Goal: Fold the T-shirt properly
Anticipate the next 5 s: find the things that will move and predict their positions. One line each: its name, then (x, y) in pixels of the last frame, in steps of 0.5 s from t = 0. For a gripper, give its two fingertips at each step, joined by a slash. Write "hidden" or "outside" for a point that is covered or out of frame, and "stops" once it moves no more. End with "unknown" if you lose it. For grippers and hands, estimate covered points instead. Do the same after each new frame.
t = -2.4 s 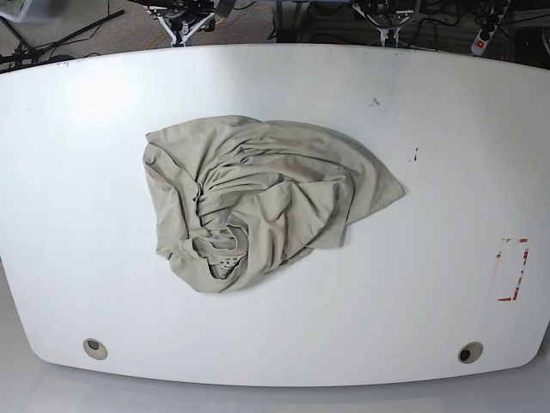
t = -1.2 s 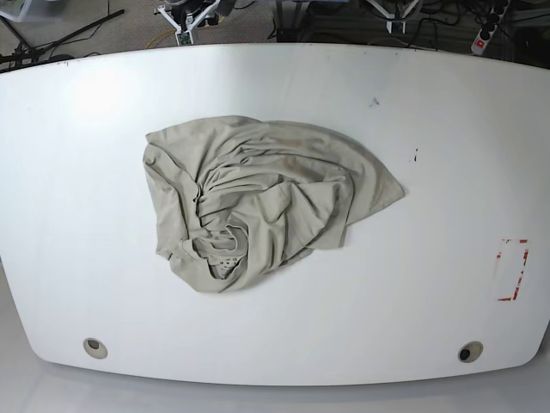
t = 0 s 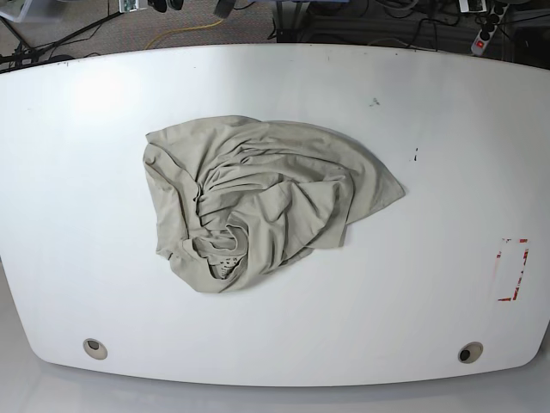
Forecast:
robot's left gripper: (468, 15)/(437, 16) (485, 47)/(454, 49) (494, 85)/(452, 89) (496, 104)/(454, 108) (500, 119)/(457, 124) (503, 133)/(460, 136) (501, 132)/(458, 134) (499, 130)/(457, 132) (467, 185)/(424, 187) (423, 205)/(383, 202) (403, 207)/(366, 200)
robot's right gripper: (178, 7)/(166, 9) (160, 60)/(148, 61) (169, 117)/(156, 118) (179, 183)/(152, 186) (227, 220)/(201, 226) (245, 222)/(221, 227) (254, 221)/(232, 226) (244, 239)/(242, 239) (231, 239)/(229, 240) (204, 237)/(202, 238) (199, 234)/(197, 234)

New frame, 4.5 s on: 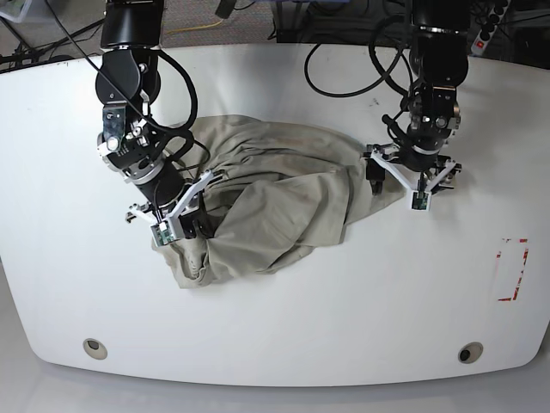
beige T-shirt: (259, 194) (259, 194) (261, 194) (261, 202) (271, 257) (297, 339) (312, 329) (317, 259) (321, 217) (321, 210) (321, 209)
robot's left gripper: (423, 205)/(383, 202) (403, 207)/(366, 200) (385, 204)/(383, 203) (406, 225)/(404, 225) (454, 307)/(452, 307) (539, 376)/(537, 376) (530, 313)/(528, 313) (519, 230)/(517, 230) (523, 185)/(521, 185) (535, 170)/(506, 165) (531, 230)/(482, 232)
robot's right gripper: (204, 237)/(202, 238) (199, 234)/(197, 234) (183, 237)/(180, 238) (141, 279)/(139, 280) (105, 366)/(103, 366) outside (78, 335)/(76, 335) (113, 230)/(112, 229) (127, 184)/(126, 183) (131, 164)/(130, 164) (133, 168)/(131, 168)

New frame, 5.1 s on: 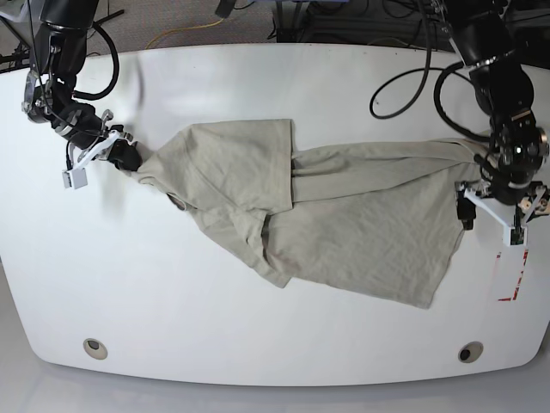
beige T-shirt: (321, 209) (321, 209) (321, 207) (321, 202) (330, 172) stops
robot's left gripper: (522, 236)/(474, 239) (491, 246)/(450, 254) (468, 248)/(435, 253) (451, 205)/(448, 205) (468, 160)/(459, 159) (492, 199)/(456, 198) (483, 203)/(450, 204) (486, 199)/(453, 201) (459, 207)/(436, 207) (444, 199)/(443, 199) (468, 209)/(466, 209)
robot's right gripper: (133, 169)/(132, 168) (133, 173)/(131, 173) (132, 178)/(131, 178) (132, 179)/(131, 179) (134, 179)/(132, 178) (133, 180)/(132, 179) (138, 184)/(137, 184) (137, 184)/(135, 184) (140, 184)/(139, 183) (140, 184)/(139, 183) (134, 192)/(132, 192)

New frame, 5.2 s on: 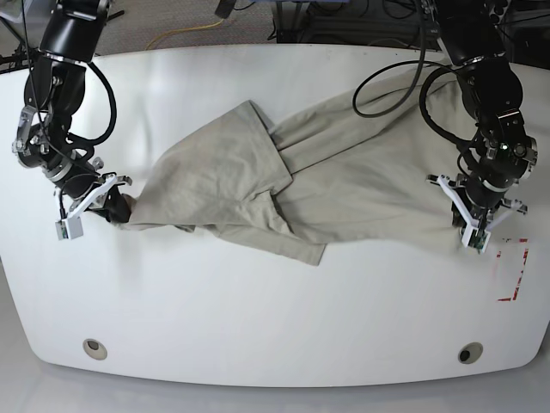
beige T-shirt: (327, 174) (335, 258) (301, 361) (279, 310) (288, 237) (292, 215) (297, 197) (300, 197) (302, 197) (304, 196) (306, 192)
robot's left gripper: (461, 234)/(459, 234) (490, 328)/(488, 328) outside (506, 328)/(504, 327) (487, 214)/(485, 213) (495, 173)/(493, 172) (500, 153)/(498, 153) (511, 157)/(488, 146) (534, 189)/(509, 183) outside/(528, 178) outside/(532, 183)
robot's right gripper: (123, 224)/(121, 224) (85, 322)/(83, 322) outside (65, 317)/(63, 317) (101, 209)/(100, 209) (114, 162)/(113, 162) (125, 127)/(123, 127) (116, 148)/(100, 148) (122, 204)/(102, 201) (129, 231)/(110, 224) (157, 233)/(136, 228)

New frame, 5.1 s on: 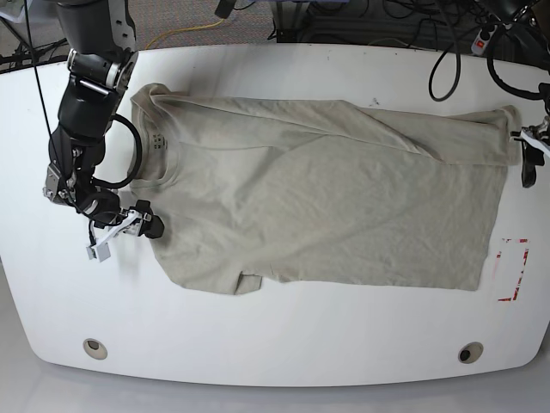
beige T-shirt: (306, 192) (306, 192) (306, 192) (306, 191) (305, 190) (304, 189) (303, 187) (302, 179) (297, 177) (279, 262) (322, 364)
robot's left gripper: outside/(531, 194) outside/(536, 218) (545, 237)/(523, 237) (512, 251)/(482, 254) (498, 245)/(470, 250) (476, 254)/(448, 259) (462, 255)/(461, 255) (471, 223)/(470, 223) (482, 246)/(481, 246) (510, 323)/(509, 323) outside
robot's right gripper: (158, 234)/(138, 229) (174, 237)/(153, 232) (170, 228)/(168, 228) (165, 224)/(165, 224) (165, 224)/(164, 224) (162, 221)/(161, 221) (162, 222)/(161, 222) (155, 204)/(154, 204) (144, 233)/(143, 233) (98, 334)/(97, 334) outside

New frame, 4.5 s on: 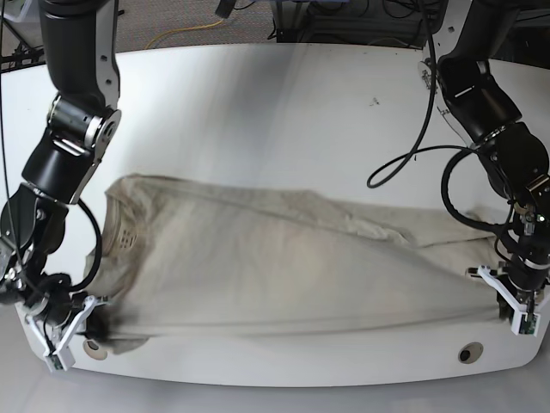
beige T-shirt: (279, 262) (322, 364) (292, 311) (270, 289) (248, 266) (240, 256) (240, 257) (245, 249) (262, 228) (283, 204) (293, 191)
robot's left gripper: (510, 323)/(509, 323) outside (529, 320)/(528, 320) (508, 201)/(507, 201) (463, 209)/(445, 202) (419, 197)/(393, 189) (396, 204)/(374, 196) (404, 190)/(401, 188) (440, 165)/(437, 163) (478, 141)/(475, 140) (516, 143)/(493, 132)
robot's right gripper: (98, 334)/(97, 334) outside (68, 327)/(67, 327) (86, 205)/(85, 205) (88, 184)/(87, 184) (93, 184)/(92, 185) (92, 190)/(91, 190) (91, 188)/(90, 188) (89, 169)/(88, 169) (103, 135)/(102, 135) (129, 113)/(110, 117)

